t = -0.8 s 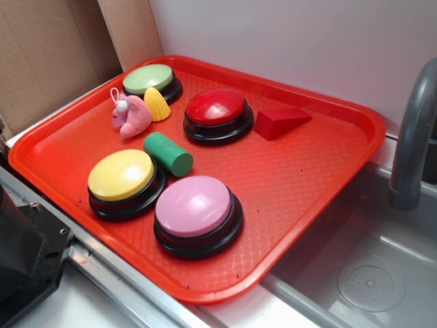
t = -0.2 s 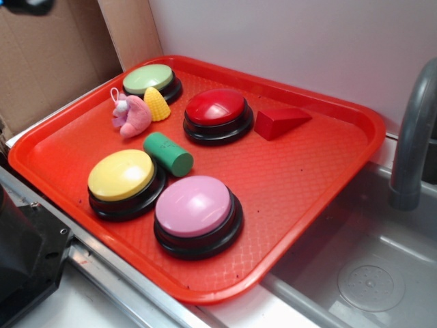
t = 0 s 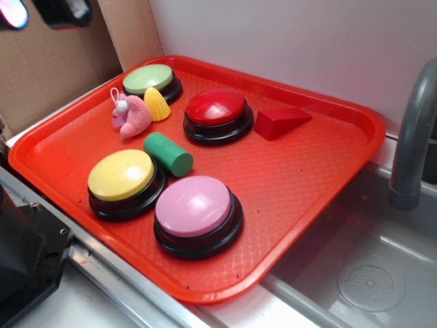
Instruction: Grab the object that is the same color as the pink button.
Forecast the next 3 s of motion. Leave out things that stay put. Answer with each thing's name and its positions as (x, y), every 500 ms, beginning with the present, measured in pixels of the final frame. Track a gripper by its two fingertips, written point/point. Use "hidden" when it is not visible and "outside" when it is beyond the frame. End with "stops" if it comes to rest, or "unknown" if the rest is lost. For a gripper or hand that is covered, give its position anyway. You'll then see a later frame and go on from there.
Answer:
pink plush toy: (132, 115) (132, 115) (131, 114) (130, 114) (124, 92) (117, 64) (117, 42)
robot's right gripper: (27, 29)/(77, 26) (79, 73)/(130, 54) (113, 105)/(159, 89) (116, 129)/(157, 115) (122, 119)/(151, 111) (124, 67)/(149, 67) (111, 45)/(130, 49)

